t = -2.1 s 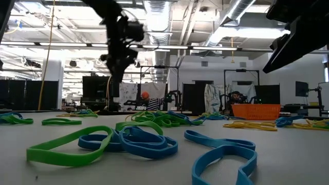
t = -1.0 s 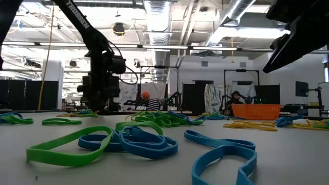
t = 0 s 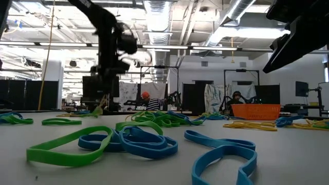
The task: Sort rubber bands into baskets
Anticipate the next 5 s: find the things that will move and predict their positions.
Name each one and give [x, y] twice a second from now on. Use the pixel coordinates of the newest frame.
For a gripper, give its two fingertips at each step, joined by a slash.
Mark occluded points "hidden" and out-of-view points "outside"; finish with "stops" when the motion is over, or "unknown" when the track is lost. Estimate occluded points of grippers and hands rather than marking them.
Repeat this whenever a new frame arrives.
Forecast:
thin yellow rubber band: [103, 102] [101, 64] [75, 53] [68, 33] hidden hidden hidden hidden hidden hidden hidden
green rubber band: [96, 112] [103, 87] [96, 113] [95, 117] stops
robot's left gripper: [107, 92]/[107, 92] [101, 47]/[101, 47] [81, 40]/[81, 40] [43, 16]/[43, 16] outside outside outside outside outside [26, 44]/[10, 48] [133, 69]/[136, 74]

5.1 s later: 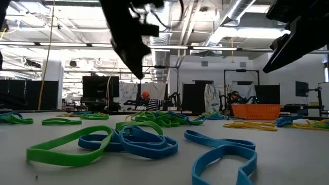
robot's left gripper: [137, 75]/[141, 79] [115, 101]/[119, 103] [94, 99]/[99, 100] [64, 101]/[70, 102] [63, 114]/[69, 115] [66, 113]/[73, 114] [69, 112]/[77, 113] [65, 114]/[70, 115] [67, 111]/[73, 112] [64, 111]/[70, 113] [62, 116]/[67, 118]

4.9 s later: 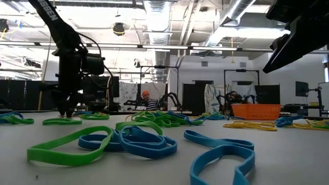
thin yellow rubber band: [68, 115] [68, 115] [68, 115] [68, 115] [68, 115] [70, 116] [82, 105] [89, 89] [96, 60] [71, 39] hidden
robot's left gripper: [62, 117]/[67, 120] [64, 113]/[69, 115] [63, 113]/[68, 115] [66, 113]/[71, 114] [70, 116]/[75, 117] [75, 119]/[75, 119] [85, 97]/[85, 97] [80, 76]/[80, 76] [95, 40]/[95, 40] outside outside

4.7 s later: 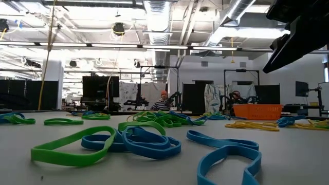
robot's left gripper: outside outside outside outside outside outside outside [66, 70]/[49, 73] [151, 55]/[150, 56] [157, 78]/[158, 80] [159, 85]/[161, 86]

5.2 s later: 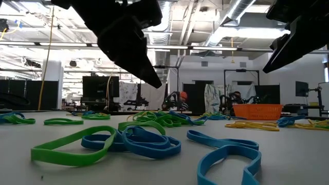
thin yellow rubber band: [140, 116] [140, 116] [140, 116] [141, 117] [142, 93] [142, 69] [115, 54] hidden hidden hidden hidden
green rubber band: [145, 117] [145, 117] [145, 117] [145, 117] [142, 112] [138, 106] [121, 118] [117, 121] stops
robot's left gripper: [158, 85]/[159, 86] [138, 107]/[138, 112] [134, 121]/[135, 124] [136, 122]/[136, 122] [142, 94]/[142, 94] [148, 52]/[148, 52] [130, 34]/[130, 34] [41, 5]/[41, 5] outside outside outside

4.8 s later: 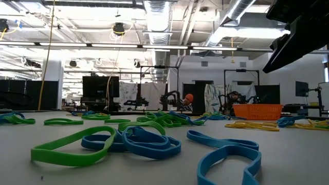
thin yellow rubber band: [102, 115] [102, 115] [102, 115] [102, 115] [102, 115] [102, 115] [102, 115] [102, 115] [102, 115] [104, 109] [109, 95]
robot's left gripper: outside outside outside [67, 10]/[59, 10] [147, 55]/[150, 58] [132, 82]/[136, 83] [111, 104]/[115, 105] [99, 110]/[104, 110] [99, 118]/[103, 118] [106, 109]/[106, 109] [110, 80]/[110, 80]

